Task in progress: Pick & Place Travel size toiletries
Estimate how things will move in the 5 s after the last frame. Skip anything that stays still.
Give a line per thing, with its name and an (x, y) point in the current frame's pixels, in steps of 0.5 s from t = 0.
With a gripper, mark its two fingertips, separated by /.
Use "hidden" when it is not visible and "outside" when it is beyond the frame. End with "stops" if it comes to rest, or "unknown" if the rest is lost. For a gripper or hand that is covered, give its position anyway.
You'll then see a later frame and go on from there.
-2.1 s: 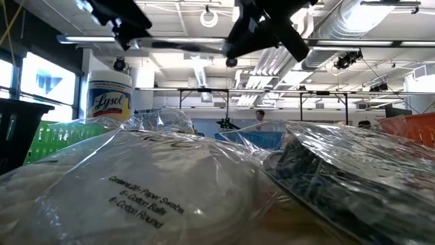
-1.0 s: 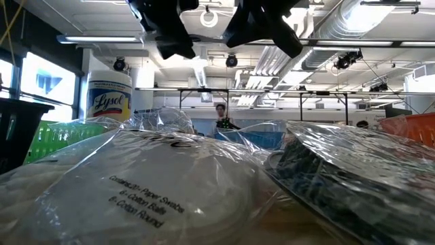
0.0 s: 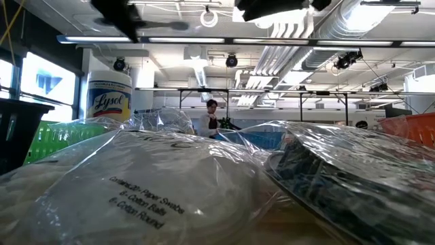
wrapped toothbrush: (141, 24) (54, 45) (10, 80) hidden hidden hidden hidden hidden hidden hidden hidden
robot's left gripper: (134, 42)/(134, 42) (32, 55)/(31, 55) outside outside (14, 107)/(13, 107) (18, 112)/(18, 112) (31, 119)/(29, 119) (40, 120)/(17, 118) (51, 67)/(31, 61) outside (112, 33)/(112, 33)
robot's right gripper: (244, 18)/(241, 10) (259, 14)/(259, 14) (272, 2)/(272, 2) (274, 8)/(274, 8) (276, 12)/(276, 12) (276, 11)/(276, 11) (277, 12)/(277, 12) (278, 10)/(278, 10) (277, 24)/(277, 24) (273, 20)/(273, 20) outside

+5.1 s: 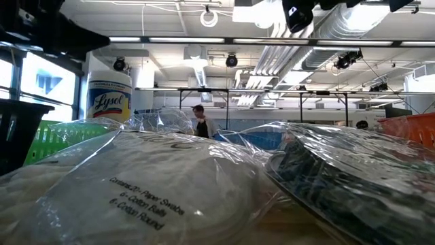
robot's left gripper: (110, 40)/(109, 40) (102, 71)/(102, 71) (107, 52)/(107, 52) (106, 57)/(106, 57) (107, 43)/(107, 43) (108, 38)/(108, 38) (107, 46)/(107, 46) (107, 47)/(107, 47) (107, 49)/(107, 49) stops
robot's right gripper: outside (250, 26)/(250, 26) (242, 58)/(242, 58) (243, 63)/(243, 64) (240, 55)/(239, 57) (236, 88)/(236, 89) (351, 132)/(345, 126) (369, 138)/(367, 128) (378, 154)/(374, 140) (362, 144)/(361, 143) (315, 98)/(315, 98)

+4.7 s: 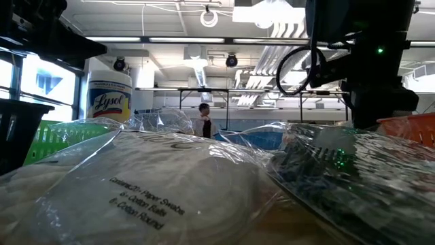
white toiletry packet: hidden (223, 15) (122, 1) hidden (33, 76) (33, 89) (33, 106) (33, 109) stops
black basket: (16, 135) (16, 135) (16, 135) (16, 135) (16, 135) (20, 135) (25, 135) stops
robot's left gripper: (106, 49)/(106, 49) (111, 54)/(111, 54) (111, 59)/(111, 59) (111, 60)/(111, 60) (111, 61)/(111, 61) (111, 62)/(111, 62) (110, 64)/(110, 64) (110, 65)/(110, 65) (109, 67)/(109, 67) (110, 66)/(110, 66) (111, 62)/(111, 62)
robot's right gripper: (358, 141)/(358, 140) (266, 46)/(266, 46) outside outside outside/(2, 37) outside/(3, 51) outside/(10, 50) outside outside outside (329, 10)/(329, 11)

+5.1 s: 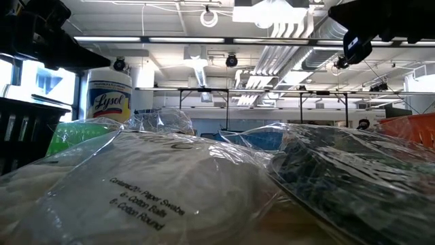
round black brush in wrapper: (112, 143) (112, 143) (112, 143) (112, 143) (112, 143) (112, 143) (112, 143) (109, 146) (105, 150) stops
robot's left gripper: (111, 62)/(111, 62) (110, 61)/(110, 61) (112, 55)/(112, 55) (126, 33)/(126, 33) (161, 56)/(149, 52) (187, 107)/(169, 98) (186, 124)/(165, 112) (188, 139)/(167, 130) (177, 116)/(154, 100) (173, 138)/(153, 122) (169, 137)/(147, 119)
robot's right gripper: (329, 11)/(329, 11) (333, 8)/(333, 8) (332, 8)/(332, 8) (334, 9)/(334, 9) (334, 9)/(334, 9) (334, 13)/(334, 13) (338, 12)/(338, 12) stops

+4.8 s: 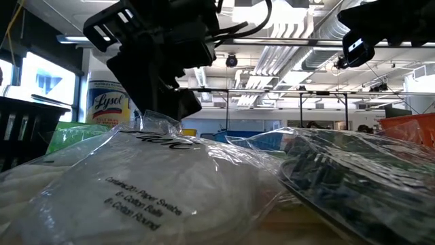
white toiletry packet: (33, 110) (33, 110) (33, 110) (33, 110) (33, 110) (33, 110) (32, 110) (31, 111) (31, 111) (26, 111) (22, 111)
printed bag of cotton rounds and swabs: (145, 191) (145, 192) (145, 193) (145, 194) (145, 195) (145, 195) (145, 195) (144, 195) (144, 195) (136, 193) (130, 193)
bag of cotton swabs: (42, 184) (42, 184) (42, 184) (42, 184) (42, 184) (42, 184) (42, 184) (42, 184) (42, 184) (35, 185) (27, 188)
black folding hairbrush in wrapper: (366, 189) (368, 190) (370, 192) (375, 194) (377, 195) (377, 195) (378, 196) (379, 198) (381, 199) (383, 210) (384, 220)
round black brush in wrapper: (105, 150) (104, 150) (103, 151) (93, 153) (88, 154) (88, 154) (92, 149) (96, 142) (101, 136) (132, 73) (158, 23)
robot's left gripper: (171, 137)/(151, 120) (168, 139)/(142, 124) (172, 143)/(156, 138) (160, 127)/(160, 127) (178, 51)/(177, 50) (148, 134)/(122, 115) (149, 165)/(121, 161) (150, 160)/(134, 157) (144, 141)/(144, 141) (181, 59)/(181, 59) (201, 19)/(201, 19)

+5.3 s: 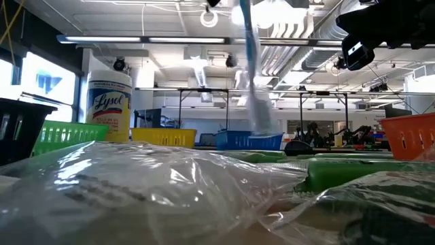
printed bag of cotton rounds and swabs: (133, 199) (133, 199) (133, 199) (133, 199) (133, 199) (131, 200) (125, 201) (118, 204) (112, 206) stops
round black brush in wrapper: hidden (217, 3) (224, 4) (233, 5) (237, 5) (240, 75) (228, 129) (207, 141) (189, 149) (181, 148) (173, 147)
wrapped blue toothbrush: (253, 61) (244, 81) (247, 86) (254, 88) (256, 88) (253, 102) (253, 121) (258, 135) (263, 146) (269, 146) (275, 146)
robot's left gripper: outside outside (247, 3)/(247, 3) outside (252, 6)/(252, 6) outside (220, 15)/(216, 8) (190, 92)/(163, 65) (205, 139)/(171, 117) (206, 151)/(191, 145) (200, 135)/(199, 135)
robot's right gripper: (337, 20)/(337, 20) (337, 22)/(337, 22) outside/(317, 16) outside/(259, 42) (280, 5)/(249, 39) (253, 42)/(252, 44) (244, 62)/(243, 62) (250, 49)/(248, 52) (265, 39)/(255, 52) (268, 36)/(259, 50) (268, 36)/(259, 50)

